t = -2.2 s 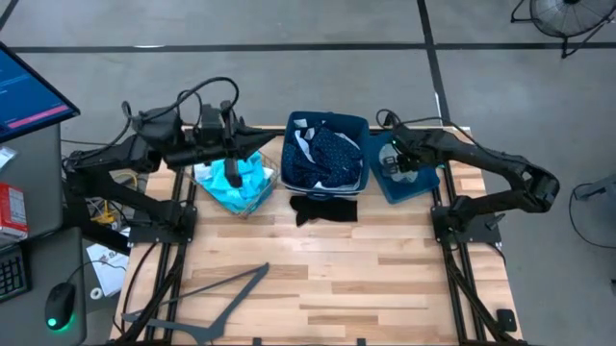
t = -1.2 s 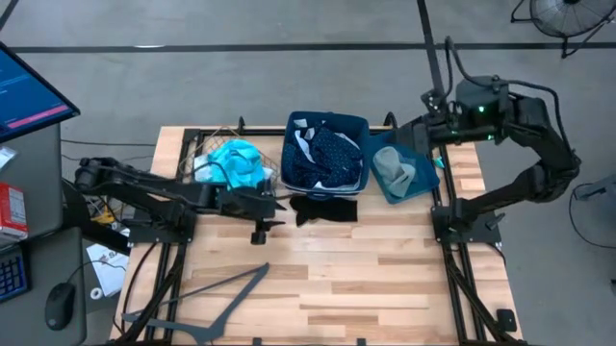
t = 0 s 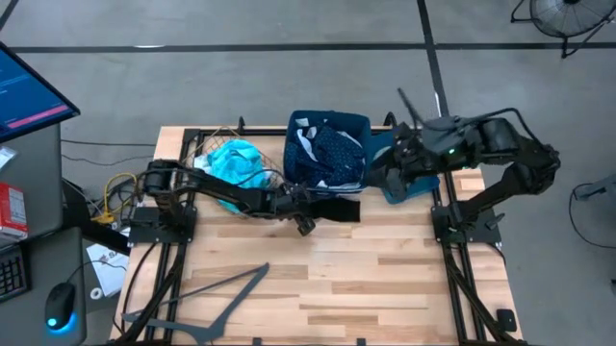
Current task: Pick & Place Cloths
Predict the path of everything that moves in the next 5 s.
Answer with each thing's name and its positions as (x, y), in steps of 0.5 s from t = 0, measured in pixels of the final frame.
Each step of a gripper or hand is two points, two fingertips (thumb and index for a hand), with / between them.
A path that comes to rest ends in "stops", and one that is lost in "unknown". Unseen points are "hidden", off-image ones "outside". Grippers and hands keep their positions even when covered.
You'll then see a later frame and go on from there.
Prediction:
black sock: (327, 210) (317, 219) (304, 222) (283, 206) (280, 215) (277, 218) (283, 215) (326, 165) (369, 114) (412, 63) (416, 100)
robot's left gripper: (305, 202)/(311, 209) (303, 220)/(304, 220) (302, 222)/(302, 222) (261, 204)/(261, 204) (264, 214)/(264, 214) (264, 215)/(264, 215) (270, 217)/(270, 217) (274, 208)/(273, 209) (247, 226)/(247, 226) (261, 187)/(261, 187) (263, 204)/(263, 204)
robot's right gripper: (360, 183)/(366, 170) (346, 223)/(353, 209) (339, 255)/(346, 233) (293, 216)/(301, 191) (283, 215)/(284, 188) (285, 216)/(286, 189) (287, 210)/(287, 200) (311, 151)/(311, 150) (394, 97)/(394, 97) (428, 54)/(428, 54) (447, 66)/(447, 66)

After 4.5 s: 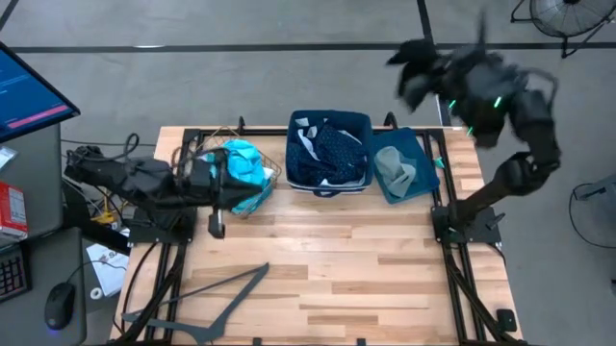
black sock: (412, 63) (416, 100) (411, 145) (404, 170) stops
robot's left gripper: (261, 187)/(261, 187) (263, 204)/(263, 204) (201, 120)/(201, 120) (207, 73)/(207, 73) (240, 135)/(240, 135) (266, 152)/(266, 152) (181, 102)/(181, 102) (227, 149)/(227, 149) (243, 165)/(243, 165) (241, 175)/(241, 175) (229, 157)/(229, 157)
robot's right gripper: (428, 54)/(428, 54) (447, 66)/(447, 66) (420, 128)/(420, 128) (406, 157)/(406, 157) (406, 131)/(421, 123) (441, 91)/(444, 85) (417, 130)/(417, 130) (399, 130)/(399, 130) (457, 121)/(457, 121) (476, 129)/(476, 129) (428, 166)/(428, 166)

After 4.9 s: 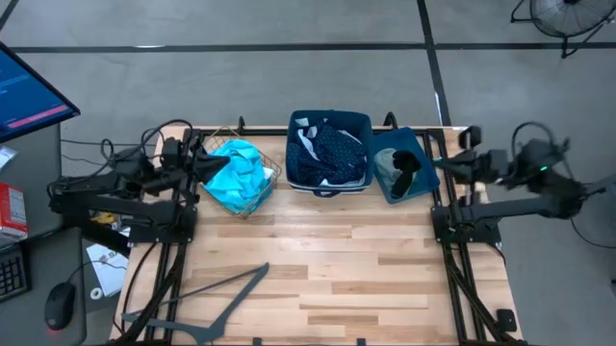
robot's left gripper: (230, 159)/(230, 159) (209, 153)/(209, 153) (217, 164)/(217, 164) (230, 174)/(230, 174) (241, 192)/(241, 192) stops
robot's right gripper: (433, 163)/(433, 163) (430, 168)/(430, 168) (420, 174)/(420, 174) (411, 175)/(411, 175) (404, 186)/(404, 186) (388, 200)/(388, 200) (386, 196)/(386, 196) stops

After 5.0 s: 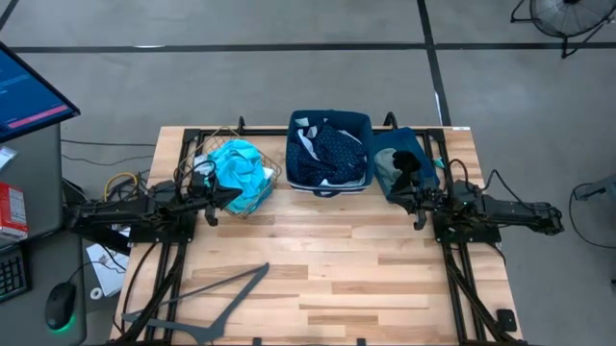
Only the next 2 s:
human hand: outside (21, 337)/(55, 308) (39, 320)/(54, 298) (42, 317)/(54, 296) (43, 317)/(55, 295)

